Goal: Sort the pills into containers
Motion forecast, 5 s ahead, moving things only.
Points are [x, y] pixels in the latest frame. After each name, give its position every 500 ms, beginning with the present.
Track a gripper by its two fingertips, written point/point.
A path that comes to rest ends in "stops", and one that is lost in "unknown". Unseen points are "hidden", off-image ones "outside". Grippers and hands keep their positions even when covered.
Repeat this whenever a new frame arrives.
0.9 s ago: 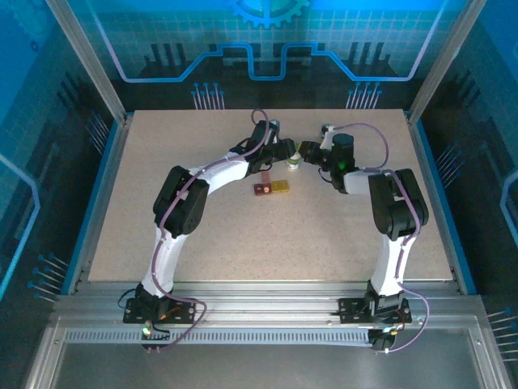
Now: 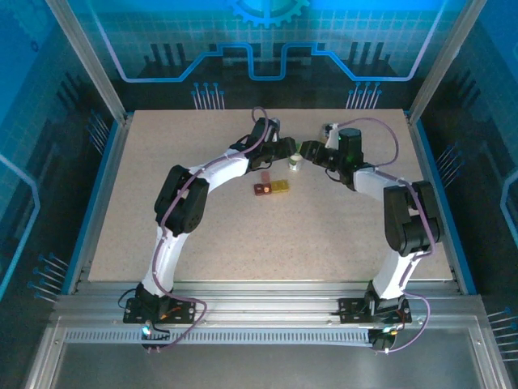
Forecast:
robot's left gripper: [281, 151]/[292, 148] [266, 144]/[280, 141] [239, 170]/[251, 166] [244, 167]/[255, 164] [249, 168]/[259, 165] [253, 172]/[264, 170] [257, 178]/[268, 176] [256, 183]/[267, 181] [257, 184]/[268, 184] [257, 187]/[268, 188] [260, 186]/[271, 189]
robot's right gripper: [300, 148]/[308, 151] [299, 154]/[309, 155] [284, 181]/[296, 179] [279, 184]/[292, 181] [275, 187]/[288, 184] [276, 187]/[289, 184] [276, 186]/[288, 184] [277, 185]/[289, 183] [279, 184]/[289, 184] stops

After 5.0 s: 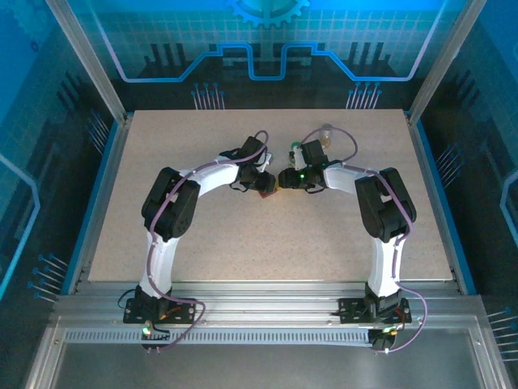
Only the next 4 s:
robot's left gripper: [260, 186]/[271, 189] [255, 170]/[268, 172] [223, 158]/[242, 160] [169, 194]/[199, 192] [157, 197]/[187, 194] [159, 188]/[188, 184] [166, 186]/[194, 185] [162, 183]/[190, 180] [163, 183]/[190, 180]
robot's right gripper: [281, 182]/[291, 182] [281, 182]/[292, 183] [292, 171]/[305, 171] [333, 190]/[363, 188] [340, 185]/[369, 185] [342, 178]/[370, 179] [342, 181]/[370, 181] [334, 180]/[362, 177] [333, 181]/[360, 177]

